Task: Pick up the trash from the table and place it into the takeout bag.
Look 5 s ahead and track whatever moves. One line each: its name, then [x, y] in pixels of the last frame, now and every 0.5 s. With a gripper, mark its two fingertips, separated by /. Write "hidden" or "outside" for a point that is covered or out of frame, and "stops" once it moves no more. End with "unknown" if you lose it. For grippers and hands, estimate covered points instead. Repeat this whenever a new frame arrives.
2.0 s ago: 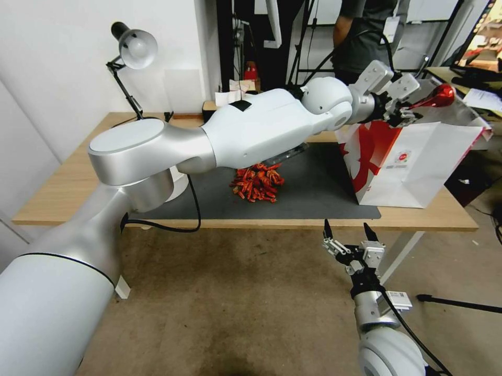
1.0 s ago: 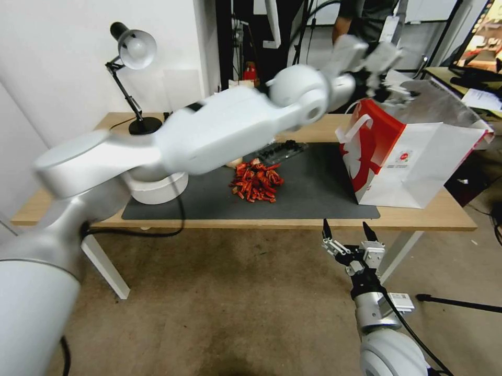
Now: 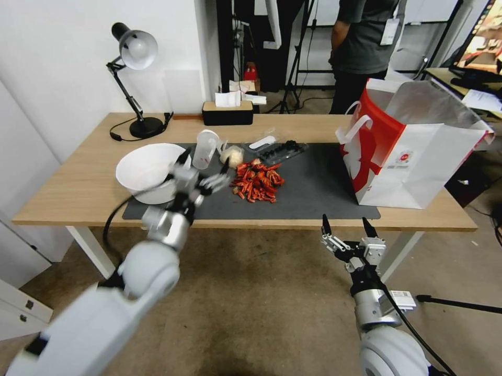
robot's left gripper: [188, 152]/[226, 160] [142, 215]/[183, 217] [143, 229]/[182, 230] [143, 227]/[182, 228] [145, 225]/[184, 226] [152, 175]/[191, 178] [177, 123]/[213, 131] [225, 117]/[254, 129] [224, 135]/[249, 147] [218, 147]/[243, 156] [220, 152]/[244, 160]
robot's right gripper: [364, 218]/[326, 214] [363, 220]/[325, 216] [363, 221]/[324, 218] [363, 220]/[324, 218] [362, 221]/[324, 218] [360, 220]/[322, 217] [362, 220]/[323, 216] [367, 225]/[328, 221] stops

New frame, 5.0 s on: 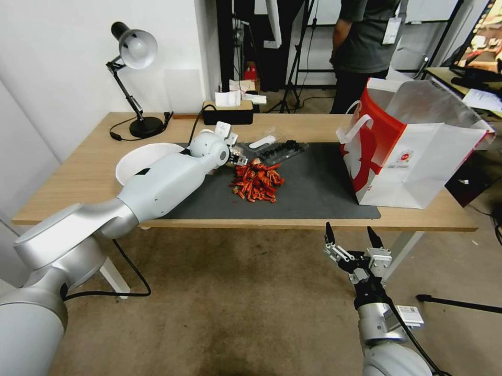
plastic-wrapped bun: [232, 157] [232, 155] [313, 95] [395, 34] [420, 87] hidden hidden hidden hidden hidden hidden
robot's left gripper: [220, 152]/[244, 160] [226, 155]/[237, 158] [277, 111]/[279, 111] [402, 40]/[405, 41] [424, 95]/[426, 97] [417, 99]/[424, 112] [409, 86]/[427, 114] [374, 34]/[406, 62] [242, 77]/[276, 99] [156, 129]/[197, 140] [111, 220]/[155, 217]

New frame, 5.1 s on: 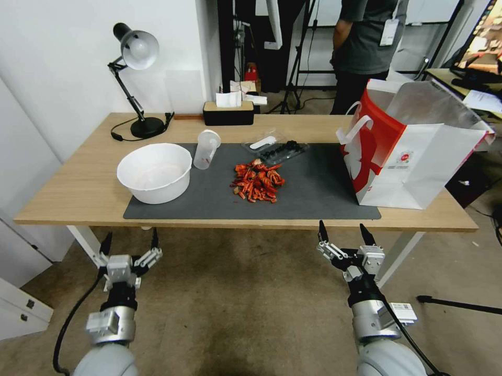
clear plastic cup: [206, 150] [206, 150] [206, 150] [206, 150] [206, 150] [206, 150] [206, 150] [206, 149] [207, 149] [209, 148] [226, 120]
robot's left gripper: [112, 233]/[155, 230] [123, 235]/[164, 234] [123, 233]/[164, 233] [117, 139]/[161, 147] [160, 110]/[194, 120] [184, 119]/[213, 128] [198, 135]/[225, 142] [193, 142]/[220, 146] [195, 149]/[218, 152] [202, 152]/[213, 153] [213, 133]/[215, 133]
robot's right gripper: [362, 224]/[323, 220] [363, 224]/[324, 221] [363, 224]/[324, 221] [364, 223]/[324, 220] [364, 226]/[324, 223] [370, 228]/[329, 225] stops

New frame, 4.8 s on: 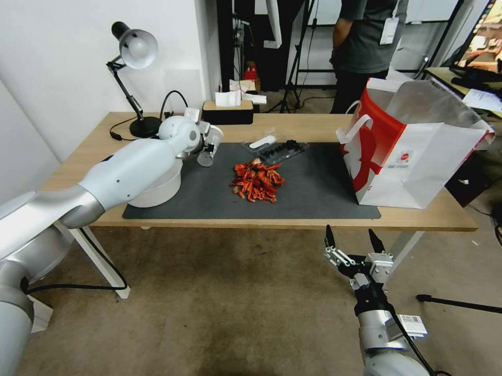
clear plastic cup: [209, 146] [252, 81] [353, 38] [413, 45] [425, 87] hidden hidden hidden hidden hidden hidden
robot's left gripper: [206, 150]/[211, 151] [250, 89]/[252, 89] [347, 47]/[349, 47] [413, 58]/[415, 59] [422, 104]/[423, 104] [411, 101]/[423, 109] [408, 52]/[450, 67] [272, 62]/[311, 78] [175, 102]/[218, 116] [146, 182]/[187, 186] [125, 217]/[165, 216]
robot's right gripper: [371, 229]/[330, 225] [370, 229]/[329, 224] [374, 229]/[332, 224] [375, 230]/[333, 224] [376, 232]/[334, 225] [375, 230]/[333, 225] [374, 231]/[332, 225] [372, 226]/[331, 220] [367, 225]/[326, 222] [363, 221]/[324, 217] [359, 220]/[320, 218]

